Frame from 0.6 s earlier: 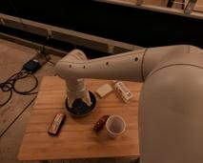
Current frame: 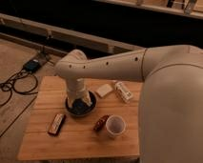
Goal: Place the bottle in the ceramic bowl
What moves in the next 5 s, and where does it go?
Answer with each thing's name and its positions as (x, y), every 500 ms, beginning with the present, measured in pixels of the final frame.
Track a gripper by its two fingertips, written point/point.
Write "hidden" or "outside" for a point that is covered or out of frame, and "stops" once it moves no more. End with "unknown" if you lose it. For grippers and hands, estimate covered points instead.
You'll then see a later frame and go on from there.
small white plastic bottle: (123, 92) (123, 92) (123, 92) (123, 92) (123, 92) (123, 92) (123, 92) (123, 92) (123, 92) (123, 90) (121, 86)
robot's right gripper: (71, 107)/(91, 105) (71, 107)/(91, 105) (71, 107)/(91, 105) (71, 107)/(91, 105) (72, 107)/(92, 105) (94, 101)/(112, 98) (110, 93)/(125, 88) (115, 90)/(129, 84) (117, 92)/(129, 87) (118, 94)/(125, 91) (121, 87)/(122, 87)

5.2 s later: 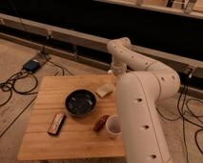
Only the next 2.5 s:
small white plastic bottle: (118, 83) (100, 80) (92, 86) (85, 91) (80, 93) (79, 95)
robot's right gripper: (117, 84)/(118, 83) (101, 83)/(101, 82) (91, 88)/(92, 88) (85, 92)/(86, 92) (76, 97)/(83, 93) (73, 99)/(85, 92)

